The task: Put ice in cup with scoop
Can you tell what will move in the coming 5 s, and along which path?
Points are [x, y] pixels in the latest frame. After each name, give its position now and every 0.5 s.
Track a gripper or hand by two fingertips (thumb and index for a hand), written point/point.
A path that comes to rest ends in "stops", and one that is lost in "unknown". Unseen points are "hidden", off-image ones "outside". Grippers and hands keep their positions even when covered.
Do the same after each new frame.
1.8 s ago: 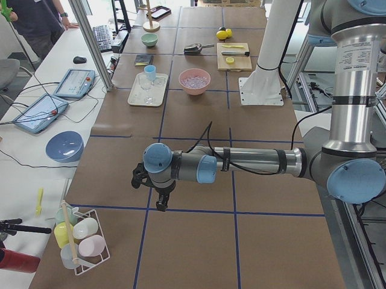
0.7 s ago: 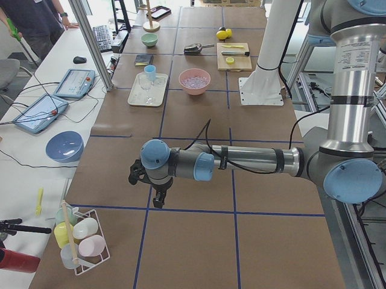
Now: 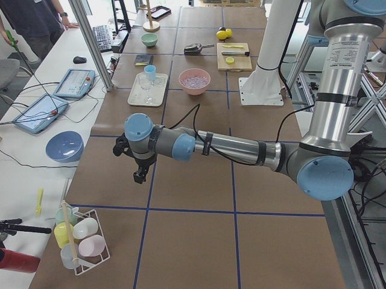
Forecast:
robot's left gripper: [143, 180]/[153, 161] [134, 164]/[147, 149] [134, 141]/[148, 129] [149, 120]/[164, 112] [166, 104]/[181, 101] [181, 95]/[195, 93] stops
robot's right gripper: [191, 4]/outside [189, 4]/outside [188, 4]/outside [188, 4]/outside [188, 4]/outside [189, 5]/[187, 1] [190, 11]/[187, 6] [193, 20]/[192, 15] [201, 35]/[201, 30] [209, 46]/[209, 41] [211, 49]/[211, 44]

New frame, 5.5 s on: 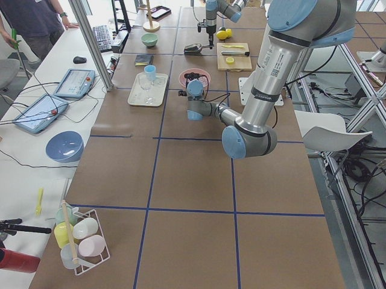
metal scoop: [196, 49] [195, 47] [193, 45] [188, 40] [187, 38] [188, 40] [194, 49] [198, 56] [201, 61] [202, 64] [201, 67]
hand on the left: [17, 43]/[15, 48] [18, 41]/[17, 46] [18, 40]/[17, 45] [15, 41]/[13, 45] [13, 41]/[12, 45] [12, 41]/[11, 45] [12, 40]/[10, 44] [11, 40]/[10, 44] [10, 41]/[9, 45] [8, 38]/[7, 42] [9, 38]/[7, 42]
robot's right gripper: [211, 49]/[211, 46] [211, 49]/[211, 46] [209, 46]/[209, 44] [204, 40]/[203, 39] [204, 36]/[202, 35] [205, 33]/[204, 31] [210, 36]/[208, 34] [212, 41]/[209, 39] stops

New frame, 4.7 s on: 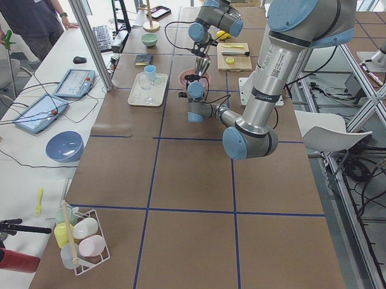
metal scoop: [202, 65] [201, 67] [199, 70] [198, 71] [198, 70] [198, 69] [198, 68] [197, 66] [195, 64] [187, 56] [180, 49]
hand on the left: [8, 37]/[6, 42] [9, 38]/[7, 42] [11, 39]/[9, 43] [11, 39]/[9, 44] [10, 40]/[9, 45] [9, 41]/[8, 46] [10, 41]/[8, 45] [12, 41]/[11, 45] [15, 40]/[14, 45] [13, 40]/[11, 44] [11, 40]/[9, 44]
robot's right gripper: [213, 43]/[210, 42] [212, 44]/[209, 43] [209, 50]/[207, 49] [208, 55]/[205, 54] [207, 57]/[205, 56] [208, 56]/[205, 55] [208, 58]/[205, 56] [207, 57]/[205, 56] [207, 56]/[205, 54] [207, 52]/[205, 50] [200, 47]/[199, 45]

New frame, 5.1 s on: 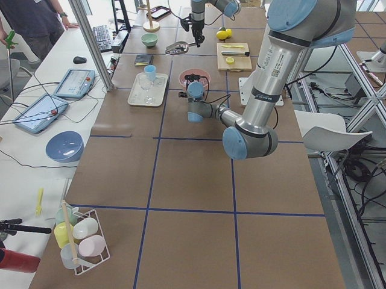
metal scoop: [179, 48] [167, 48] [156, 49] [157, 48] [159, 47] [159, 47] [158, 47] [157, 46] [156, 43] [155, 41] [159, 38]
robot's right gripper: [198, 46]/[197, 44] [186, 44]/[185, 42] [175, 45]/[174, 43] [176, 40]/[174, 38] [178, 36]/[176, 34] [176, 34]/[174, 32] [174, 31]/[172, 30] [172, 30]/[170, 28] [172, 30]/[170, 29] [172, 31]/[170, 29] [178, 30]/[177, 28]

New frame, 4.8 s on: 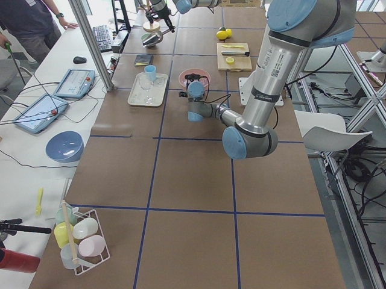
metal scoop: [154, 39] [166, 37] [178, 35] [190, 33] [195, 43] [196, 47] stops
hand on the left: [10, 44]/[8, 48] [14, 46]/[12, 51] [18, 49]/[15, 53] [21, 51]/[19, 56] stops
robot's left gripper: [183, 95]/[197, 95] [183, 95]/[196, 95] [183, 95]/[196, 95] [183, 95]/[196, 95] [183, 95]/[196, 95] [183, 95]/[196, 95] [183, 95]/[196, 95] [183, 95]/[196, 95] [182, 95]/[196, 95] [174, 99]/[188, 99] [158, 115]/[173, 114]
robot's right gripper: [174, 31]/[173, 29] [187, 26]/[187, 24] [200, 23]/[200, 22] [207, 32]/[207, 31] [211, 45]/[211, 43] [213, 48]/[213, 46] [212, 49]/[212, 48] [209, 50]/[210, 43] [199, 41]/[199, 34] [192, 25]/[189, 19] [195, 11]/[192, 5]

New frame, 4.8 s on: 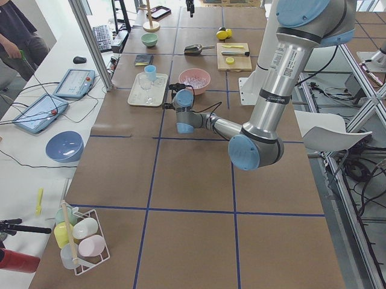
hand on the left: [22, 53]/[19, 58] [21, 53]/[19, 58] [21, 53]/[18, 58] [20, 53]/[18, 58] [19, 53]/[18, 58] [17, 53]/[17, 58] [14, 52]/[14, 58] [11, 52]/[11, 58] [9, 51]/[10, 58] stops
robot's left gripper: [166, 107]/[180, 107] [147, 127]/[163, 126] [124, 159]/[140, 148] [116, 182]/[131, 165] [135, 210]/[145, 189] [156, 218]/[164, 196] [160, 211]/[168, 190] [159, 207]/[168, 186] stops
robot's right gripper: [192, 16]/[189, 10] [199, 7]/[197, 2] [200, 7]/[198, 1] [201, 7]/[199, 1] [202, 3]/outside stops

